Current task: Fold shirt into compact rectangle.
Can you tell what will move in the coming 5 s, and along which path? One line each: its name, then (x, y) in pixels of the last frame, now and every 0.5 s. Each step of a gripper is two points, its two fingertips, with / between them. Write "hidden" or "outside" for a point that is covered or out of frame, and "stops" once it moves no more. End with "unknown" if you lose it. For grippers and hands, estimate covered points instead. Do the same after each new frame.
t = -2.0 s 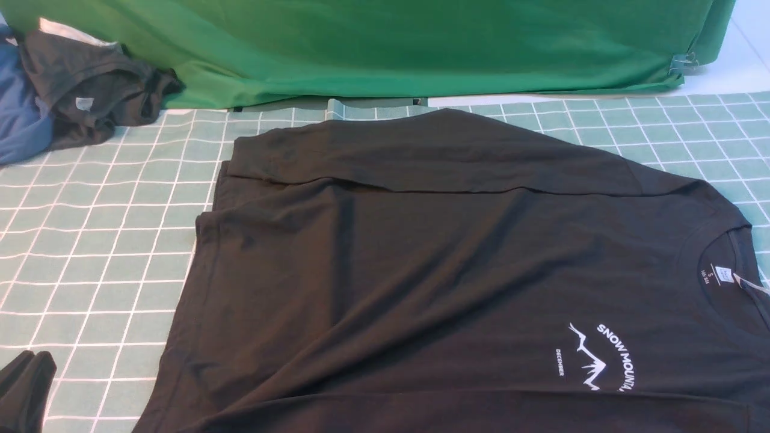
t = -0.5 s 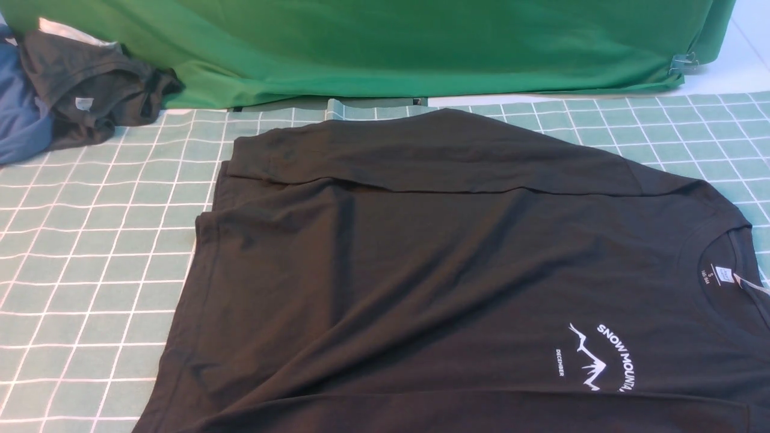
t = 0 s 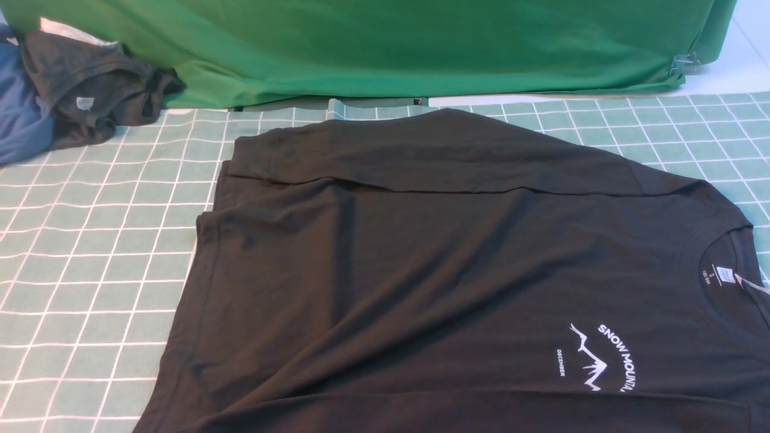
black long-sleeve shirt: (460, 308) (460, 308) (460, 308) (460, 308) (460, 308) (460, 308) (460, 308) (457, 303) (454, 298) stops
robot's left gripper: outside (141, 415)/(141, 415) (142, 420)/(151, 422) (138, 431)/outside outside outside outside (176, 241)/(177, 242) (219, 180)/(220, 181) (214, 174)/(217, 175) (188, 143)/(237, 152)

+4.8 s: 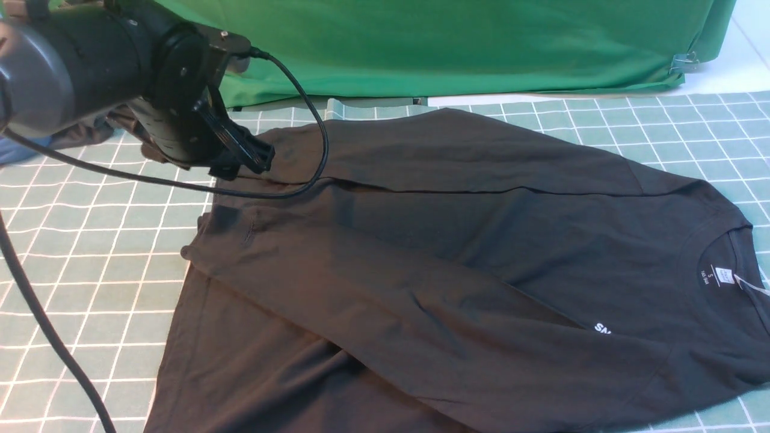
robot's left gripper: (194, 160)/(226, 170) (214, 108)/(255, 103) (218, 163)/(251, 160) (230, 168)/(258, 165) (236, 153)/(238, 153) (212, 154)/(243, 156) (229, 148)/(254, 149) (228, 160)/(251, 161) (232, 147)/(234, 147) (223, 150)/(247, 152) (225, 161)/(248, 164)

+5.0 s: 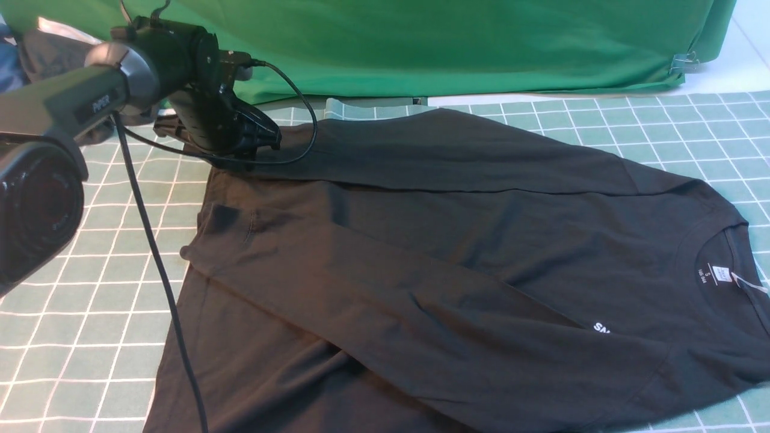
black long-sleeve shirt: (452, 293) (452, 293) (452, 294) (452, 299) (452, 308) (452, 309) (452, 309) (452, 309) (452, 309) (449, 313) (446, 317)
robot's left gripper: (225, 161)/(248, 164) (234, 164)/(235, 165) (219, 139)/(220, 139) (231, 166)/(233, 166) (203, 311)/(205, 311) (190, 320)/(226, 326) outside outside outside outside outside
robot's right gripper: outside outside outside outside outside outside outside outside outside (663, 407)/(683, 381) outside/(616, 388)

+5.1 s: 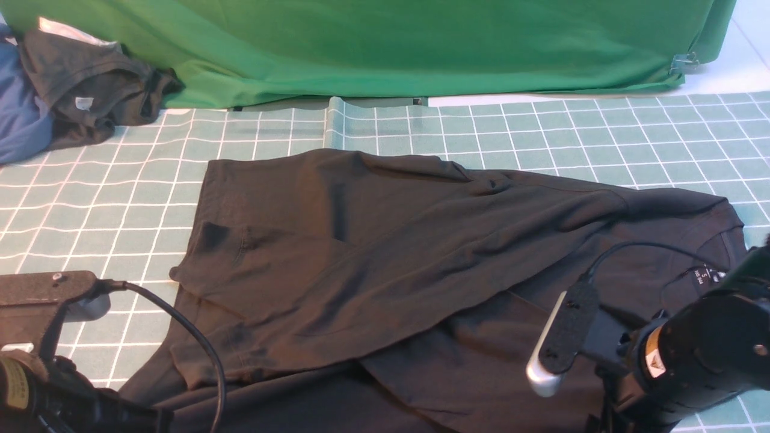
black long-sleeve shirt: (445, 318) (455, 323) (463, 320) (467, 285) (472, 249) (472, 248) (472, 246) stops
robot's left gripper: outside (122, 431)/(124, 431) outside (169, 258)/(170, 257) (202, 149)/(203, 148) (227, 166)/(230, 166) (203, 147)/(236, 136) (315, 152)/(316, 152) (354, 224)/(355, 224) (348, 161)/(349, 161) (315, 174)/(315, 174)
robot's right gripper: outside/(612, 391) (592, 431)/(596, 417) outside (669, 341)/(671, 338) (637, 228)/(638, 225) (583, 205)/(585, 203) (566, 185)/(581, 162) (566, 167)/(569, 165) (518, 234)/(519, 234) (517, 169)/(518, 168) (649, 154)/(650, 154)

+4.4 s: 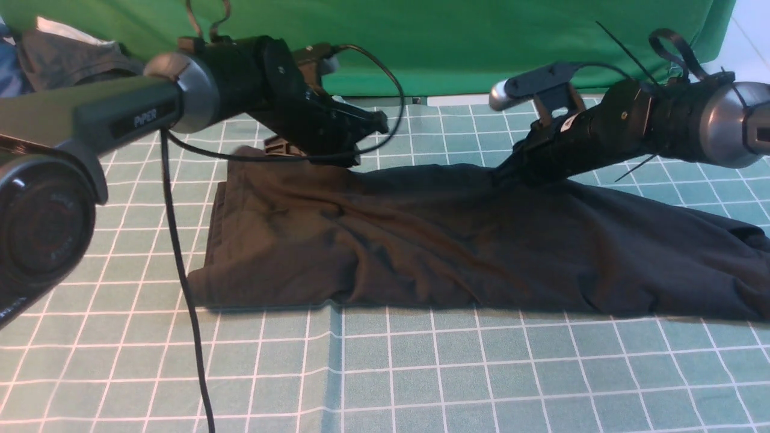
robot's left gripper: (354, 161)/(354, 160) (320, 160)/(320, 160) (293, 275)/(293, 275) (273, 276)/(274, 276) (275, 276)/(275, 276) (275, 276)/(275, 276) (276, 274)/(276, 274) (277, 270)/(277, 270) (277, 269)/(278, 269) (284, 270)/(284, 269) (251, 210)/(252, 210)
robot's right gripper: (512, 171)/(514, 170) (624, 150)/(625, 150) (703, 197)/(727, 194) (690, 224)/(715, 220) (694, 238)/(706, 236) (714, 206)/(716, 205) (696, 243)/(713, 238) (705, 247)/(707, 246) (736, 194)/(738, 193) (738, 192)/(750, 190) outside

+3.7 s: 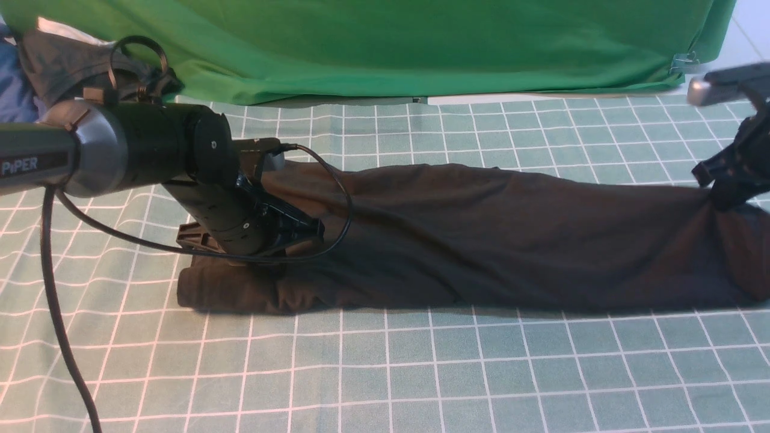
robot's left gripper: (277, 269)/(278, 269) (279, 267)/(280, 267) (286, 254)/(287, 254) (183, 203)/(184, 202) (204, 231)/(205, 231) (178, 274)/(218, 270) (201, 285)/(202, 285) (182, 274)/(183, 274) (198, 199)/(208, 198) (212, 206)/(245, 203) (225, 209)/(235, 209)
robot's right gripper: (719, 203)/(720, 203) (741, 200)/(743, 200) (744, 169)/outside outside outside outside stops

